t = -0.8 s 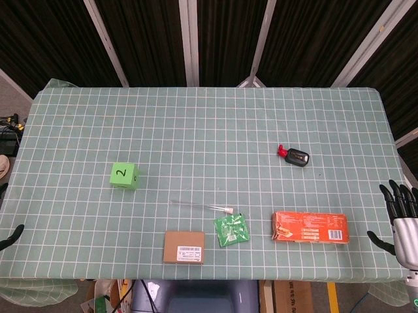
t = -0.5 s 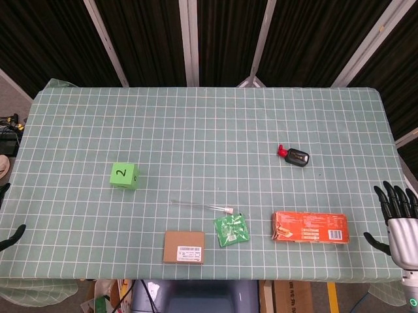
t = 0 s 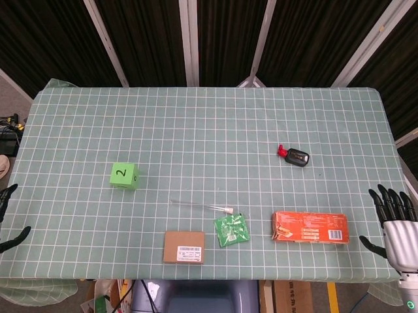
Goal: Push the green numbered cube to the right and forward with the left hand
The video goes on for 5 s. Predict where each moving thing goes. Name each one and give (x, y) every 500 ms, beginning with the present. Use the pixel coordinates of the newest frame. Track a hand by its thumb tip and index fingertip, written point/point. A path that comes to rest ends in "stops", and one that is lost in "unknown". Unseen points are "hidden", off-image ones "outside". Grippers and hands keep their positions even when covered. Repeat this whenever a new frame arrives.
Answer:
green numbered cube: (125, 176) (125, 176) (125, 176) (125, 176) (125, 176) (129, 177) (138, 177) (144, 173) (148, 171) (149, 166) (150, 162)
left robot hand: (29, 228)/(16, 185) (33, 213)/(25, 174) (57, 206)/(57, 174) (80, 201)/(86, 175) (98, 199)/(105, 177) (110, 203)/(116, 182) (123, 207)/(131, 186) (135, 203)/(143, 183) (144, 199)/(152, 178) (150, 191)/(156, 170) (154, 184)/(159, 163)

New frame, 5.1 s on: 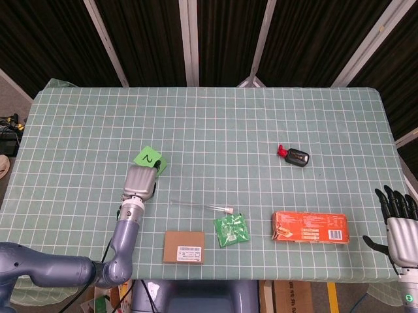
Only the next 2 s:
left robot hand: (155, 183)/(159, 162) (149, 178)/(154, 154) (153, 179)/(159, 154) (148, 192)/(155, 166) (69, 201)/(69, 170)

